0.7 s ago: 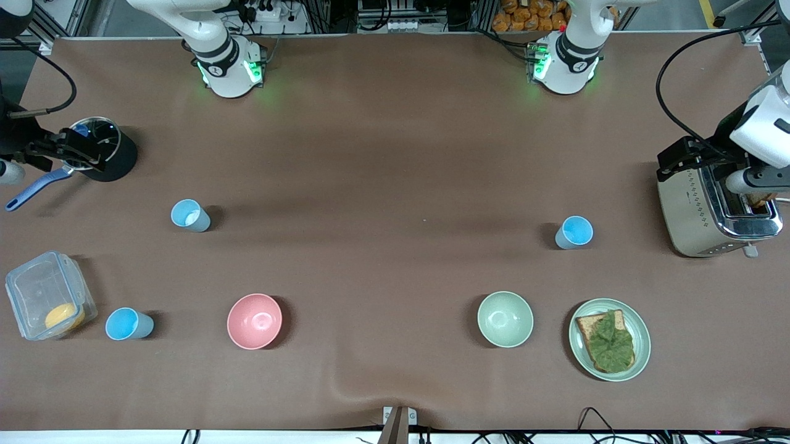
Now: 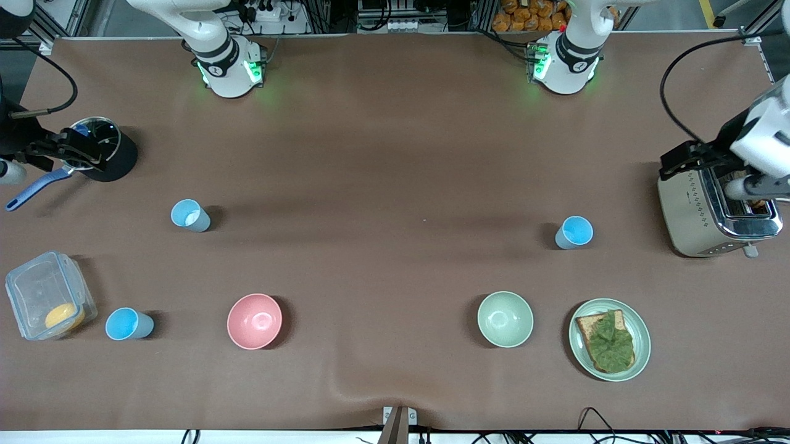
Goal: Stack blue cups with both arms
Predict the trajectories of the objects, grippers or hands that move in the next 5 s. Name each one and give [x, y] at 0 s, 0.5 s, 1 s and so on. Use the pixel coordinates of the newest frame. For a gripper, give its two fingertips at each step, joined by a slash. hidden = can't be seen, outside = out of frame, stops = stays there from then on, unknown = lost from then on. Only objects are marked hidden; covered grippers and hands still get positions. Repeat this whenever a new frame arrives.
light blue cup: [190, 216] [190, 216] [190, 216] [190, 216] [190, 216] [190, 216] [191, 216] [193, 217] [209, 216] [258, 212] hidden
blue cup: [574, 232] [574, 232] [574, 232] [574, 232] [574, 232] [580, 240] [561, 233] [531, 220] [512, 212] [516, 215] [518, 217]
robot's left gripper: [664, 177]/[714, 174] [614, 213]/[656, 212] [590, 222]/[626, 221] [578, 230]/[610, 229] [582, 232]/[591, 232] [596, 246]/[597, 246] [593, 232]/[595, 232] [549, 217]/[550, 217] [527, 212]/[528, 212] [531, 215]/[532, 214] [533, 217]/[534, 217]
robot's right gripper: [55, 167]/[103, 167] [57, 167]/[106, 166] [62, 168]/[110, 166] [90, 184]/[134, 183] [137, 220]/[175, 219] [165, 217]/[199, 217] [176, 214]/[209, 213] [189, 214]/[209, 213] [203, 214]/[204, 214] [252, 210]/[253, 210] [331, 201]/[332, 201]

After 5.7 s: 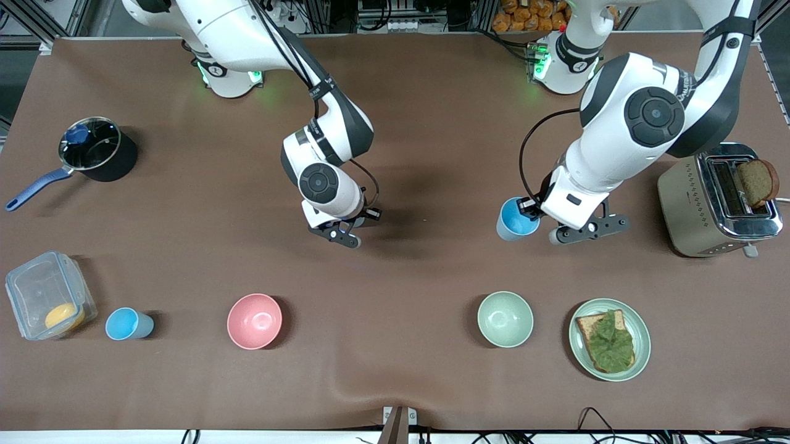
blue cup: [517, 218] [486, 210] [429, 199] [353, 193] [348, 200] stops
robot's left gripper: [531, 217]/[532, 217] [522, 214]/[524, 214] [443, 193]/[444, 193] [361, 182]/[362, 182] [358, 191]/[359, 190] [351, 201]/[363, 194] [449, 215]/[487, 193] [601, 208]/[654, 199] [636, 191]/[689, 186] [656, 189]/[708, 185] [660, 177]/[714, 175]
robot's right gripper: [358, 210]/[367, 213] [309, 214]/[342, 226] [217, 225]/[255, 230] [125, 215]/[167, 218] [57, 178]/[102, 182] [62, 173]/[108, 177] stops

